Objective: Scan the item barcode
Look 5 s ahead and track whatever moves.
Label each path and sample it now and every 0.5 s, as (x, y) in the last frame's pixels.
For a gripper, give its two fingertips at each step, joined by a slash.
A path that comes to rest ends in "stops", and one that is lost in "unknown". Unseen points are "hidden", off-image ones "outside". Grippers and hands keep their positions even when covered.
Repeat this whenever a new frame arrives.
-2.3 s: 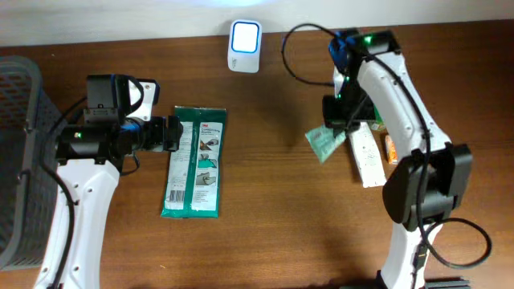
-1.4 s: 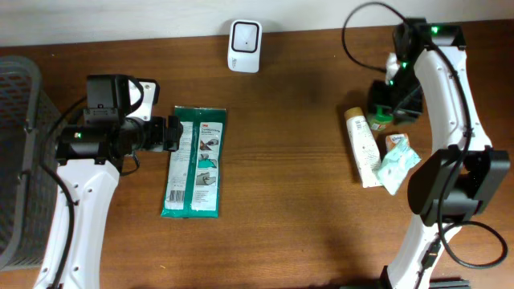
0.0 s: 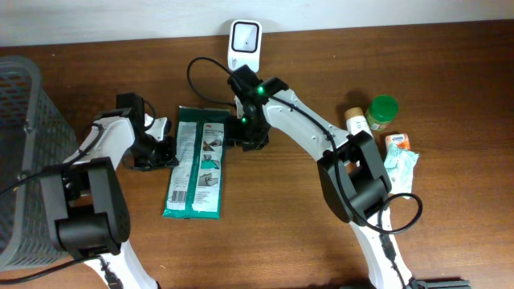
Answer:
green and white 3M glove package: (197, 163) (220, 142) (242, 120) (276, 97) (281, 66) (262, 32) (251, 11) (270, 21) (348, 65) (418, 114) (412, 128)
left gripper: (176, 148)/(178, 163) (174, 143)/(177, 156) (173, 139)/(176, 148) (177, 135)/(179, 143) (181, 134)/(183, 142) stops
right gripper: (226, 143)/(226, 124) (238, 132)/(238, 119) (250, 122)/(251, 114) (277, 108)/(277, 103) (277, 75)/(279, 72) (253, 36)/(258, 34) (239, 13)/(245, 11) (257, 21)/(263, 18) (339, 58)/(344, 55) (414, 112)/(416, 103) (394, 145)/(387, 124)

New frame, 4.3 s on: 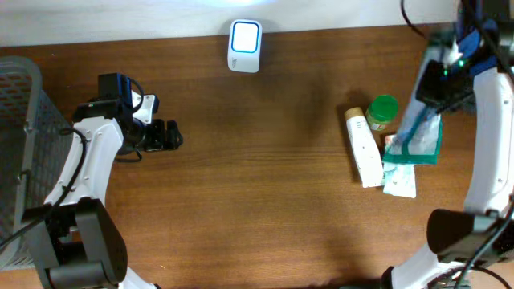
green and white 3M glove package: (421, 108) (415, 123) (408, 137) stops
left gripper: (181, 134)/(183, 142) (181, 134)/(183, 142) (181, 134)/(183, 142) (181, 134)/(183, 142) (181, 134)/(183, 142) (181, 134)/(183, 142) (181, 134)/(183, 142) (120, 129)/(177, 128) (128, 174)/(181, 174) (130, 183)/(182, 183) (130, 183)/(182, 183)
right gripper: (422, 98)/(427, 95) (402, 132)/(398, 116) (382, 166)/(370, 136) (395, 153)/(385, 105) (350, 168)/(389, 143) (333, 182)/(378, 164) stops

